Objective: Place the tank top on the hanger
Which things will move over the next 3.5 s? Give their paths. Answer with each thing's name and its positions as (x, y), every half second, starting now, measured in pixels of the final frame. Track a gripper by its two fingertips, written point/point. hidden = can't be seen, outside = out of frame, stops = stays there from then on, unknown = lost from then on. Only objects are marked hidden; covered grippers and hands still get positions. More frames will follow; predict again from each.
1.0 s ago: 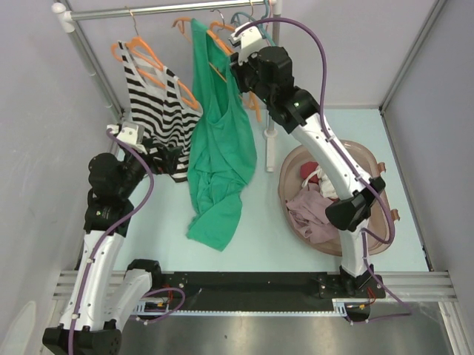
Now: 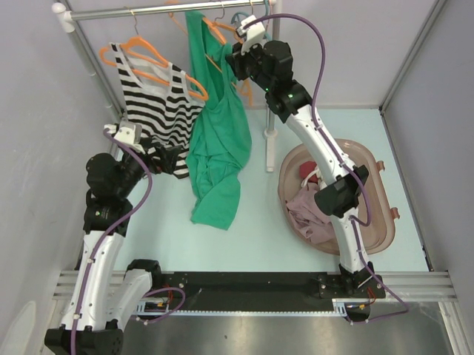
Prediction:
green tank top: (218, 129) (217, 129) (217, 128) (219, 136) (220, 141) (220, 137) (221, 131) (221, 130)
orange hanger: (212, 50) (209, 48) (209, 48) (217, 56) (219, 63) (219, 58) (217, 55) (216, 55)
robot's left gripper: (153, 138)/(179, 145) (154, 140)/(180, 146) (154, 139)/(180, 146) (153, 138)/(179, 145) (153, 139)/(179, 146) (144, 144)/(172, 149) (143, 165)/(170, 168) (137, 169)/(165, 171)
robot's right gripper: (227, 57)/(230, 55) (225, 57)/(227, 56) (225, 57)/(227, 56) (217, 63)/(235, 52) (222, 72)/(249, 53) (255, 135)/(282, 114) (320, 155)/(346, 151) (326, 163)/(350, 162)

